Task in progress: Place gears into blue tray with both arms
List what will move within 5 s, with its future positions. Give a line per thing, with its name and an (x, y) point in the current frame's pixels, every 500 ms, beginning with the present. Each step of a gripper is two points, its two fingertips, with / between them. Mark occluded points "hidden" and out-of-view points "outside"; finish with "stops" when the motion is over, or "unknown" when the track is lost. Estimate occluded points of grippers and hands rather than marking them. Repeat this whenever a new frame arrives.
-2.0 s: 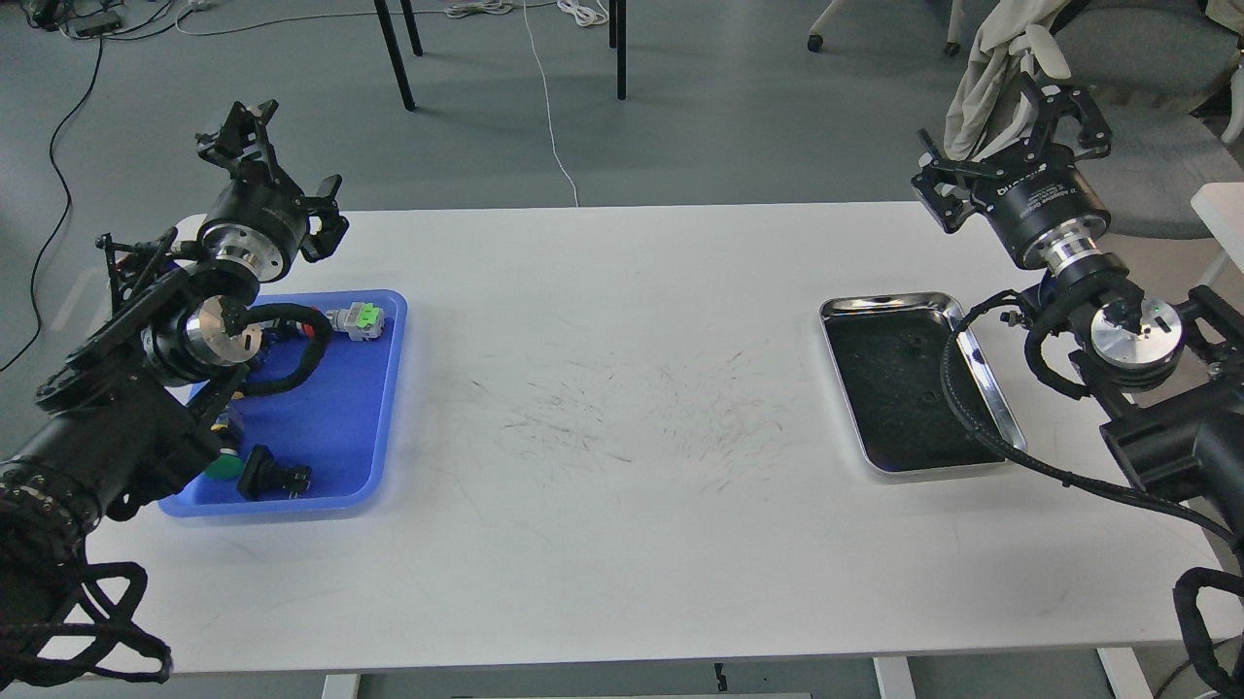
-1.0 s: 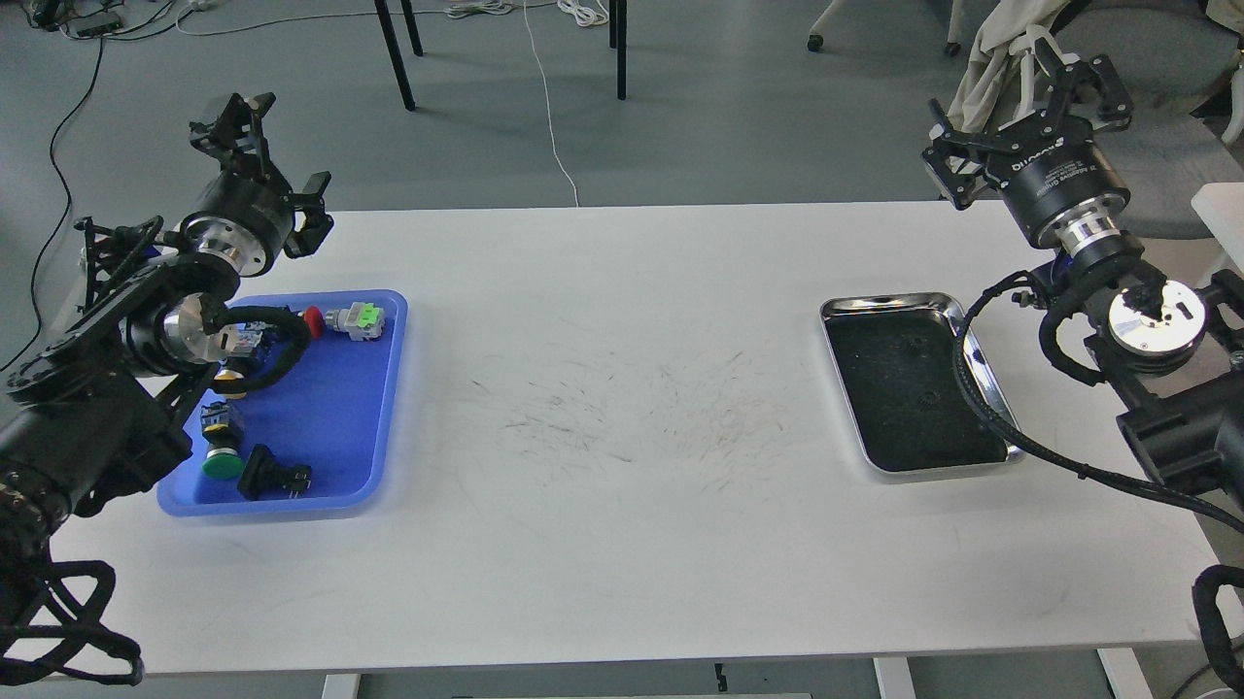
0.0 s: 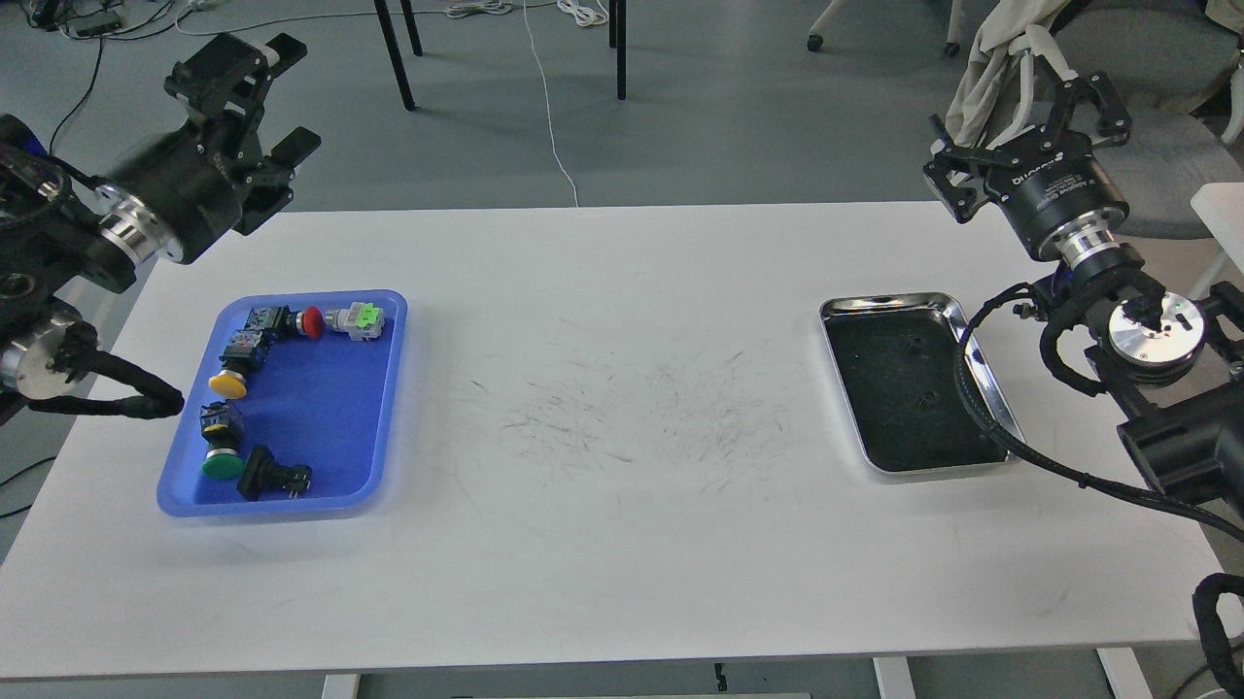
robot's left gripper: (295, 44)/(313, 130) (314, 42)/(334, 128) (276, 26)/(309, 117) stops
robot's right gripper: (1042, 64)/(944, 117) (1030, 66)/(935, 123) (925, 63)/(917, 160) (969, 270)/(1055, 271) (958, 326)/(1038, 322) (924, 330)/(999, 327) (910, 340)/(982, 337) (892, 338)/(961, 337) (894, 344)/(954, 343) (906, 348)/(945, 348) (919, 346)/(928, 346)

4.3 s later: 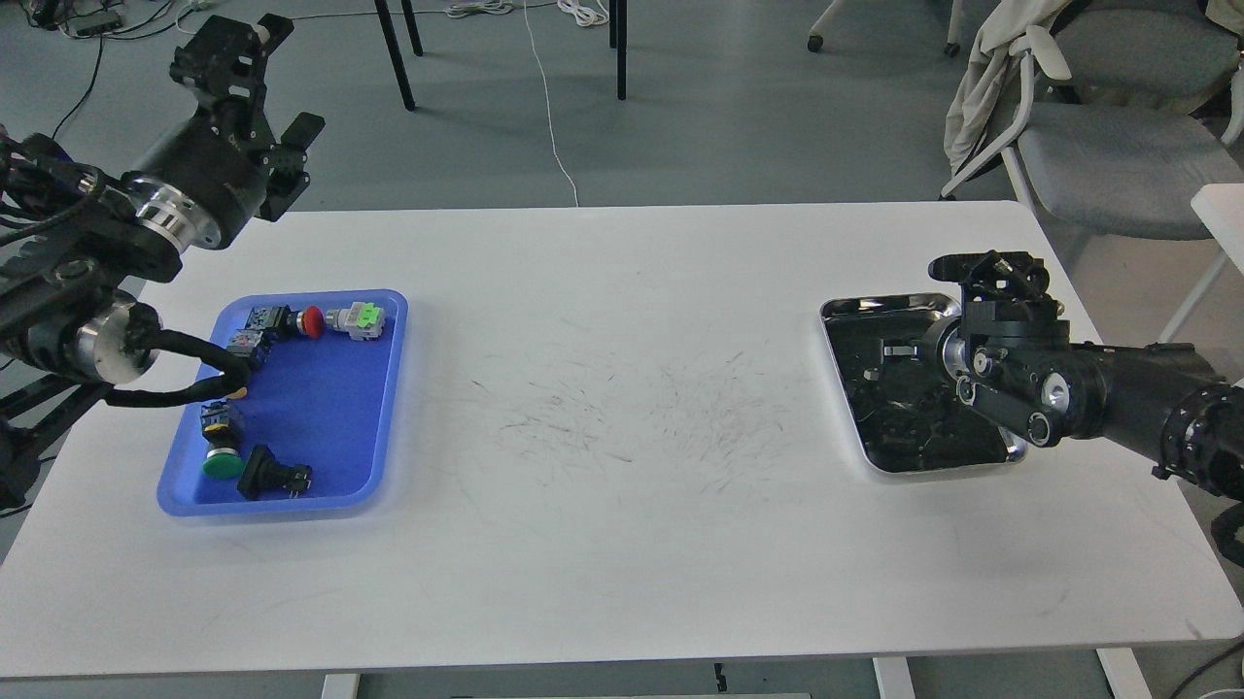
robot's left gripper: (282, 23)/(315, 113) (280, 23)/(314, 113) (275, 21)/(308, 111) (268, 11)/(304, 102) (268, 4)/(304, 97) outside/(306, 85) outside/(306, 85) outside/(303, 87) (253, 0)/(289, 93) (276, 20)/(274, 98) (525, 240)/(462, 223)
robot's right gripper: (898, 348)/(945, 348) (919, 346)/(935, 346) (893, 313)/(899, 313) (781, 129)/(787, 130) (599, 238)/(605, 239) (592, 362)/(600, 364) (591, 395)/(608, 400) (578, 397)/(630, 411) (601, 166)/(636, 227) (922, 37)/(854, 115) (1052, 146)/(965, 199)

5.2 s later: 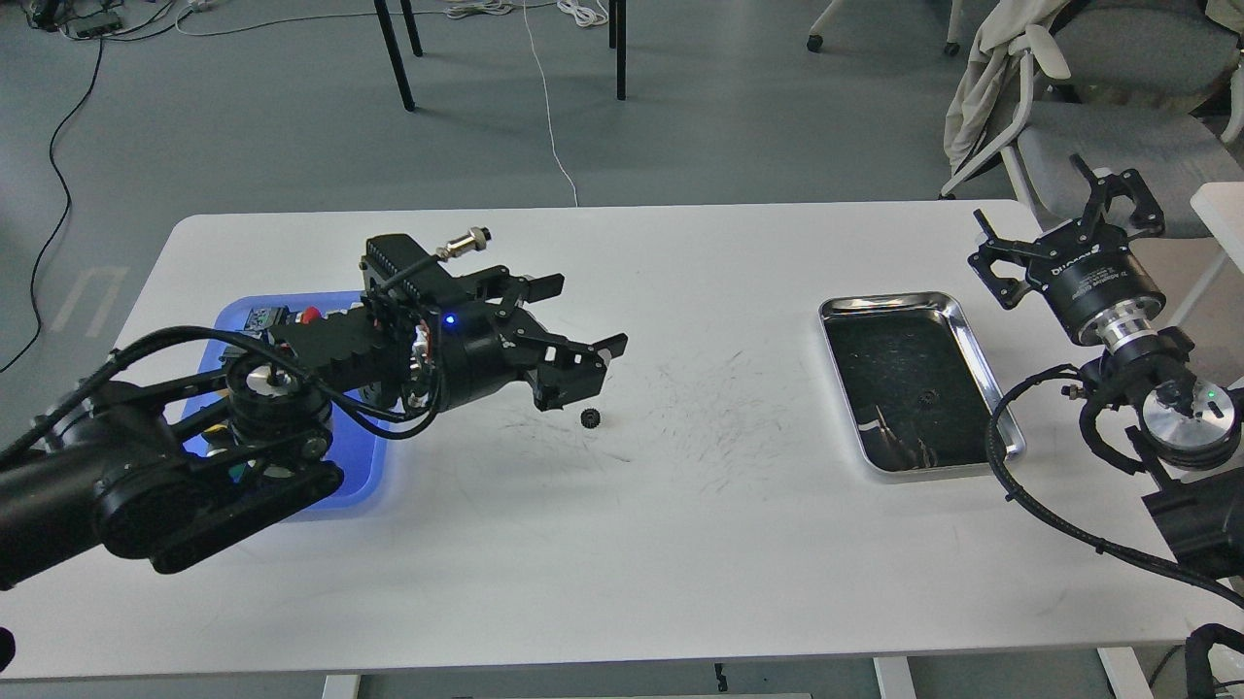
small black gear: (591, 417) (591, 417) (592, 418) (596, 408) (601, 363) hidden hidden hidden hidden hidden (309, 371)
robot's left gripper: (616, 327)/(556, 277) (655, 463)/(613, 403) (622, 442)/(591, 404) (608, 424)/(603, 419) (594, 325)/(589, 320) (329, 269)/(323, 267) (313, 342)/(306, 341) (340, 361)/(290, 354) (336, 260)/(267, 263) outside/(259, 19) (355, 76)/(390, 156)
robot's right gripper: (1075, 159)/(985, 209) (1114, 211)/(1022, 251) (1105, 236)/(1016, 276) (1097, 238)/(1009, 278) (1099, 238)/(1011, 278) (1099, 237)/(1011, 278) (1099, 250)/(1012, 290) (1100, 260)/(1013, 300) (1094, 252)/(1008, 293) (1071, 138)/(981, 202) (915, 42)/(898, 154)

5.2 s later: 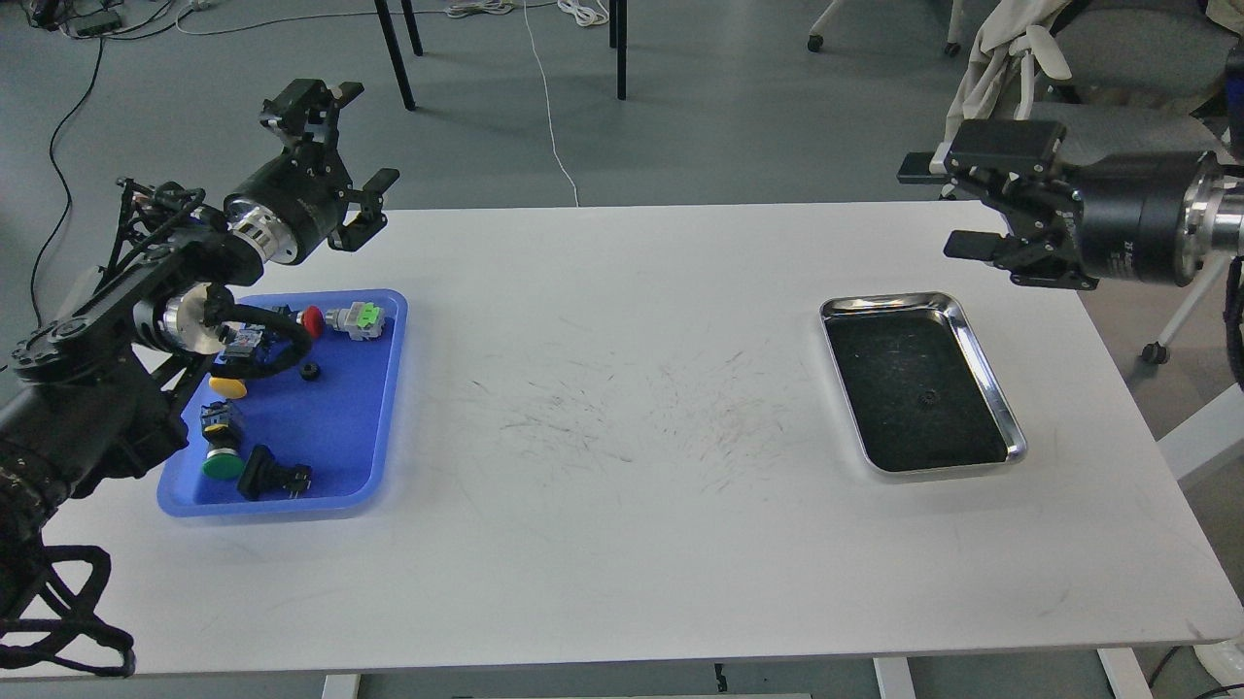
small black gear: (927, 396) (927, 396) hidden hidden hidden hidden hidden (625, 232) (558, 359) (567, 434) (576, 425)
robot's left gripper: (359, 90)/(394, 168) (362, 105)/(394, 182) (357, 109)/(386, 186) (353, 109)/(382, 185) (350, 107)/(379, 184) (349, 104)/(378, 181) (353, 95)/(380, 173) (355, 91)/(382, 169) (352, 87)/(380, 166) (341, 84)/(369, 163) (329, 82)/(358, 161)
robot's right gripper: (915, 176)/(957, 243) (946, 339)/(1023, 345) (914, 393)/(986, 394) (918, 390)/(976, 393) (915, 398)/(944, 398) (919, 391)/(923, 391) (844, 188)/(846, 189) (545, 271)/(548, 271) (564, 354)/(566, 354) (572, 435)/(578, 436) (552, 401)/(613, 417)

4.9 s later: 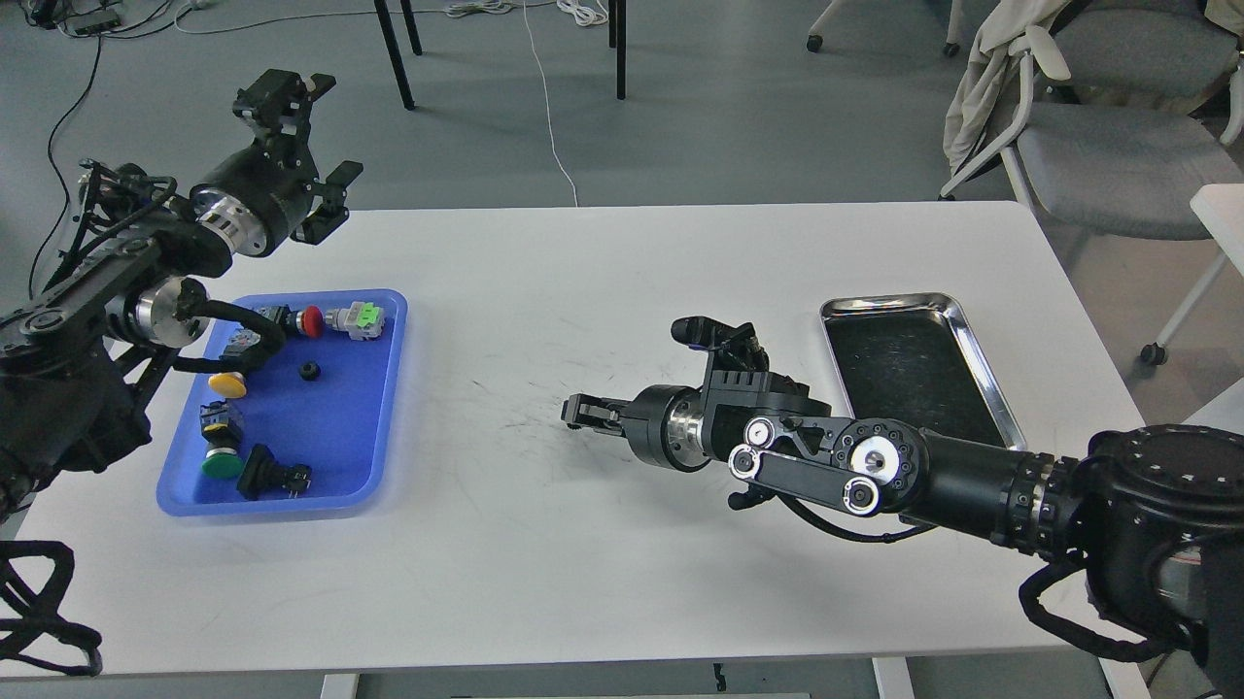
robot's left gripper: (330, 82)/(359, 161) (322, 73)/(345, 153) (344, 36)/(340, 114) (562, 217)/(497, 199) (640, 413)/(592, 355) (626, 444)/(580, 397) (593, 435)/(588, 431) (536, 338)/(531, 334) (330, 346)/(325, 344) (335, 395)/(328, 393) (324, 408)/(280, 397)
robot's right gripper: (555, 408)/(610, 421) (542, 270)/(595, 312) (762, 64)/(732, 154) (1059, 129)/(961, 181) (1073, 195)/(979, 241) (1076, 235)/(986, 277) (1072, 232)/(983, 275) (1076, 226)/(986, 270) (1073, 225)/(984, 271) (1098, 211)/(1007, 261) (1099, 213)/(1008, 262)

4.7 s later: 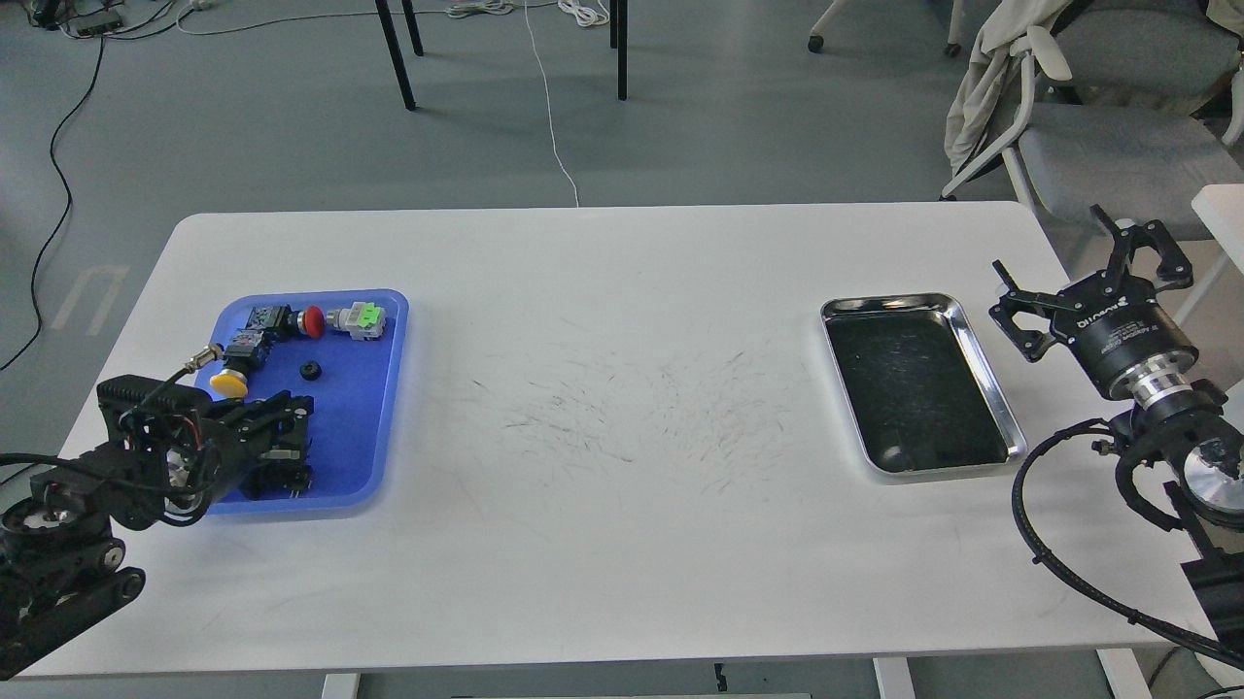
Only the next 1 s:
robot's left gripper: (313, 401)/(297, 398) (341, 396)/(272, 379) (294, 73)/(265, 131)
robot's right gripper: (1099, 212)/(1008, 262) (1088, 208)/(998, 259) (1028, 91)/(940, 157)

